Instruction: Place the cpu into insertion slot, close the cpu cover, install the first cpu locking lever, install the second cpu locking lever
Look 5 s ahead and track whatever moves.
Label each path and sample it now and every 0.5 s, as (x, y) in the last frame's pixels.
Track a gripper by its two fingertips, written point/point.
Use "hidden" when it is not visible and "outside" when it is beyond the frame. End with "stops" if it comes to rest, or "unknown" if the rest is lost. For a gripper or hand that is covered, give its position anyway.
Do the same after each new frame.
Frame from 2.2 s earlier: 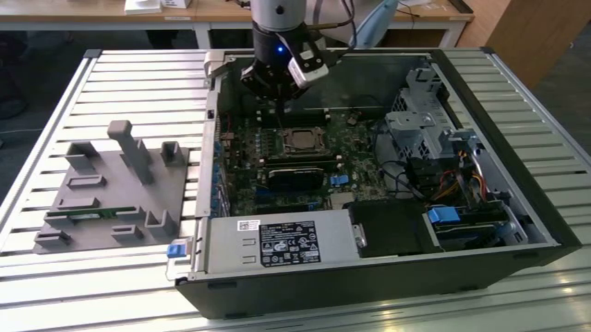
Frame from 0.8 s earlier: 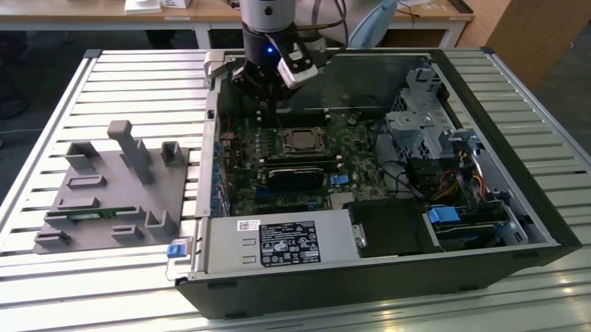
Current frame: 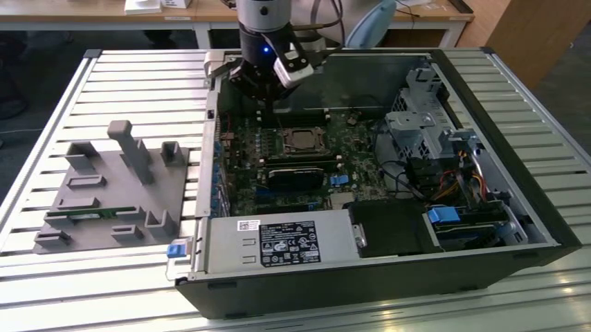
metal cpu locking lever: (279, 116) (279, 116) (279, 116) (279, 116) (280, 116) (283, 115) (294, 119) (298, 121) stops
gripper: (270, 119)/(269, 119) (269, 119)/(268, 119) (268, 118)/(267, 118) (268, 117)/(268, 117) (272, 116)/(271, 116) (278, 116)/(277, 116) (286, 116)/(285, 116) (288, 116)/(287, 116) (288, 114)/(287, 114) (289, 115)/(288, 115) (292, 117)/(291, 117)

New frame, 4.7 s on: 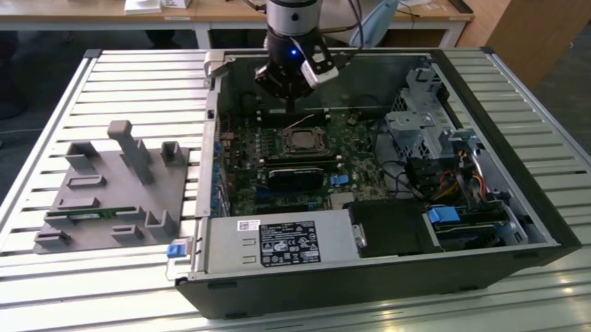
gripper: (290, 116)/(289, 116) (293, 118)/(292, 118) (295, 119)/(294, 119) (296, 120)/(295, 120) (298, 121)/(297, 121) (300, 122)/(299, 122) (302, 122)/(301, 122) stops

